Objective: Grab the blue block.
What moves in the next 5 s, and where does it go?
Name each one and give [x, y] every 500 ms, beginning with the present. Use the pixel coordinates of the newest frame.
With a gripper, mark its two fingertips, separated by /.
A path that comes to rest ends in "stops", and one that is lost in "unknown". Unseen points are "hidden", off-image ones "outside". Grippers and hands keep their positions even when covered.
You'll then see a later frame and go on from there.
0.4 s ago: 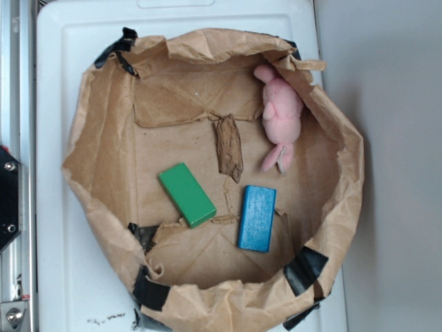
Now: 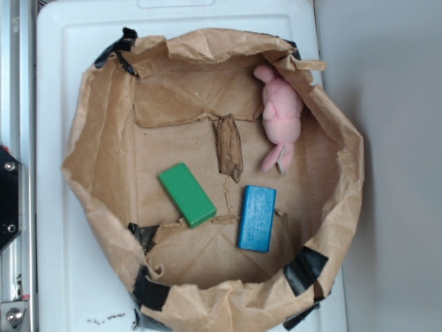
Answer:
black robot gripper: outside outside outside [114, 280]/[124, 156] outside outside outside [204, 255]/[281, 173] [206, 252]/[285, 175] [214, 248]/[292, 177] [228, 241]/[301, 179]

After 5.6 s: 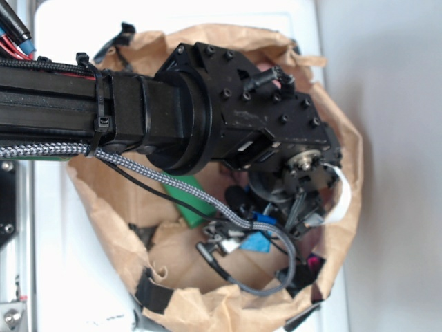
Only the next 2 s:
green block: [187, 195] [187, 195] hidden hidden [164, 176]
black robot gripper: [225, 228]/[297, 178] [215, 229]/[288, 188] [155, 239]/[238, 201] [201, 236]/[273, 195] [228, 235]/[294, 192]

